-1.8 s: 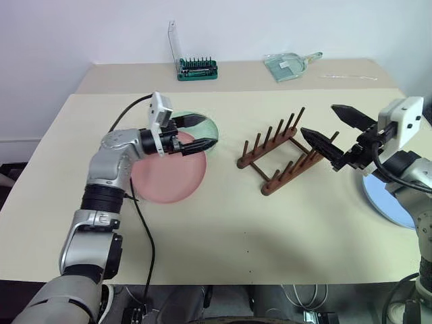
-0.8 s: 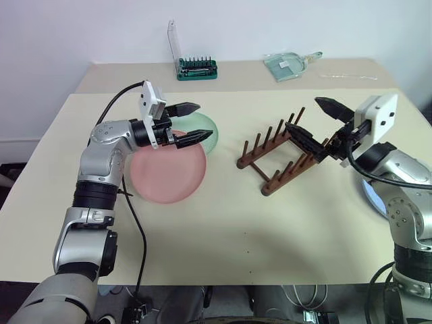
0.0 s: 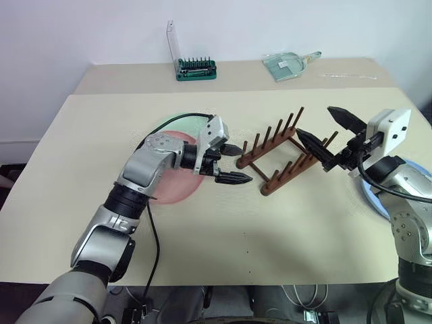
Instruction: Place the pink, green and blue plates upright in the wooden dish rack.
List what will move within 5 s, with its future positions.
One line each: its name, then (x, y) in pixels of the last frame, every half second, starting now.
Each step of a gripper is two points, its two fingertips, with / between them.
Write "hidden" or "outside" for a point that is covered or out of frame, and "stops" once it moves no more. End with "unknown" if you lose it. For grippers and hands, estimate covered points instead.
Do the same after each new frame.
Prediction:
wooden dish rack: (282, 156) (279, 155) (279, 155) (279, 155) (280, 151) (292, 156) (299, 161) (295, 161) (294, 161) (294, 161) (293, 155)
left gripper: (244, 152)/(253, 179) (254, 172)/(268, 194) (256, 182)/(271, 201) (259, 187)/(270, 197) (262, 183)/(268, 188) (261, 178)/(266, 186) (258, 178)/(262, 189) (249, 164)/(256, 188) (252, 174)/(258, 192) (259, 192)/(262, 199) (259, 194)/(261, 197)
right gripper: (327, 107)/(296, 128) (362, 172)/(337, 197) (373, 186)/(348, 212) (376, 180)/(349, 205) (377, 175)/(348, 200) (372, 171)/(343, 196) (367, 167)/(340, 193) (361, 167)/(335, 194) (348, 177)/(331, 194) (333, 188)/(327, 195) (326, 186)/(324, 188)

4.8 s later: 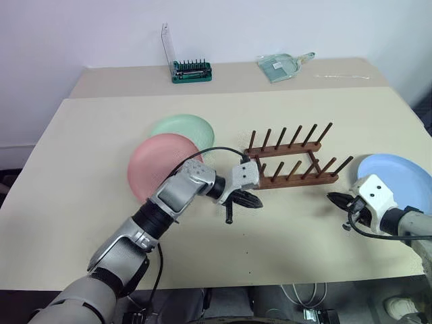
wooden dish rack: (294, 161) (291, 148) (288, 135) (287, 132) (286, 131) (283, 131) (280, 130) (279, 129) (278, 129) (274, 128) (272, 127)
pink plate: (165, 169) (165, 169) (165, 169) (163, 169) (162, 169) (160, 169) (157, 170) (158, 171) (167, 153) (189, 95) (227, 43)
green plate: (182, 139) (182, 139) (182, 139) (180, 139) (179, 139) (177, 138) (174, 138) (171, 134) (168, 132) (166, 137) (163, 140)
blue plate: (401, 189) (400, 189) (399, 188) (398, 188) (396, 187) (393, 185) (389, 183) (388, 182) (387, 181) (382, 178) (379, 176)
left gripper: (261, 202)/(263, 206) (256, 181)/(258, 184) (251, 159)/(253, 162) (258, 150)/(262, 158) (206, 114)/(217, 135) (135, 104)/(146, 121) (107, 148)/(122, 148) (116, 172)/(132, 170) (132, 162)/(137, 161) (158, 122)/(161, 120) (208, 88)/(211, 84)
right gripper: (329, 193)/(327, 195) (322, 176)/(320, 178) (316, 159)/(314, 161) (314, 155)/(306, 164) (318, 136)/(300, 162) (305, 128)/(289, 155) (286, 130)/(272, 158) (288, 134)/(274, 161) (295, 135)/(278, 162) (295, 110)/(275, 143) (290, 64)/(266, 106)

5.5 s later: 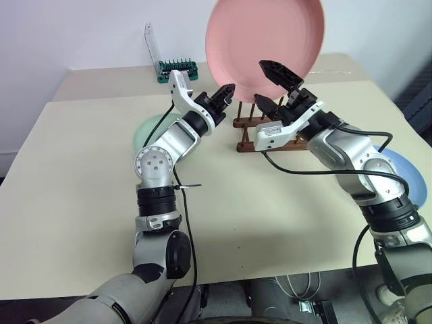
pink plate: (265, 46) (255, 41) (264, 43) (277, 47) (309, 30) (350, 24) (354, 41) (337, 65) (333, 78) (318, 102) (317, 102)
left gripper: (233, 88)/(235, 84) (227, 85)/(228, 81) (232, 86)/(234, 82) (241, 90)/(243, 85) (234, 84)/(241, 80) (217, 75)/(236, 88) (216, 78)/(237, 105) (226, 90)/(244, 122) (226, 89)/(244, 119) (225, 88)/(243, 118) (218, 85)/(238, 112)
right gripper: (259, 61)/(254, 95) (258, 68)/(251, 101) (264, 78)/(257, 109) (266, 90)/(265, 104) (284, 80)/(287, 85) (340, 35)/(343, 39) (361, 26)/(365, 28) (350, 53)/(354, 53) (346, 66)/(350, 67) (342, 71)/(350, 72) (383, 23)/(406, 25)

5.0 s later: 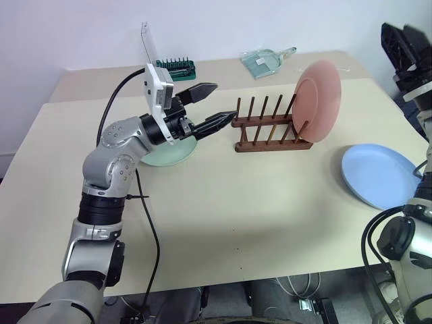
green plate: (165, 140) (165, 140) (164, 140) (162, 140) (162, 141) (170, 123) (202, 30) (247, 18) (257, 22) hidden hidden
left gripper: (218, 85)/(238, 112) (174, 100)/(187, 109) (138, 119)/(146, 115) (134, 142)/(142, 141) (133, 153)/(139, 152) (140, 126)/(143, 123) (165, 54)/(167, 50) (196, 40)/(198, 36) (201, 44)/(206, 40) (195, 48)/(208, 47) (190, 52)/(210, 53)
right gripper: (383, 23)/(406, 25) (357, 37)/(383, 20) (325, 65)/(352, 33) (320, 76)/(347, 47) (318, 82)/(344, 55) (310, 78)/(327, 65) (276, 65)/(255, 109) (250, 69)/(248, 107) (252, 60)/(252, 97) outside outside

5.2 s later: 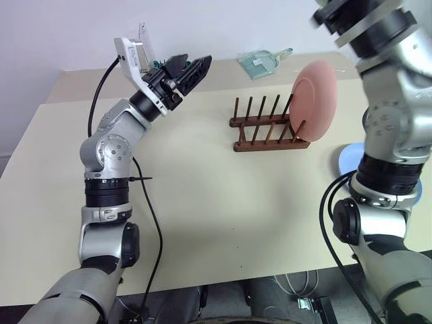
green plate: hidden (307, 53) (299, 76) (296, 89) (286, 103) (281, 103) (281, 102) (283, 103) stops
left gripper: (188, 54)/(211, 56) (202, 86)/(217, 109) (204, 93)/(218, 121) (204, 92)/(217, 120) (203, 91)/(217, 119) (204, 91)/(219, 119) (206, 92)/(219, 122) (221, 111)/(228, 144) (225, 116)/(231, 150) (223, 111)/(231, 145) (214, 107)/(224, 138)
right gripper: outside (321, 43)/(325, 45) (313, 55)/(317, 56) (304, 71)/(308, 72) (294, 72)/(300, 73) (296, 61)/(310, 64) (338, 37)/(366, 27) (348, 159)/(374, 143) (356, 203)/(370, 193) outside outside

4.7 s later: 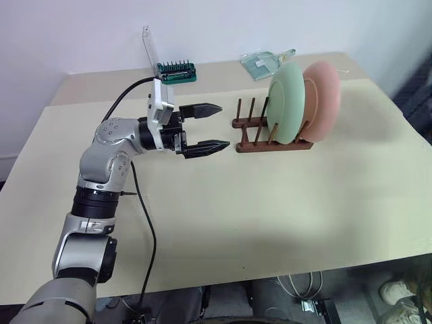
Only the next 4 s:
blue plate: hidden hidden (273, 32) (257, 61) (257, 80) (253, 94) (250, 101) stops
left gripper: (223, 109)/(231, 142) (209, 105)/(220, 135) (194, 102)/(209, 128) (194, 99)/(209, 127) (195, 96)/(210, 125) (195, 95)/(210, 124) (196, 95)/(211, 124) (202, 106)/(216, 135) (209, 126)/(220, 157)
right gripper: outside outside (290, 10)/(295, 12) (268, 49)/(272, 50) (264, 71)/(268, 72) (258, 83)/(264, 83) (259, 80)/(271, 78) (269, 101)/(283, 86) (277, 156)/(289, 120)

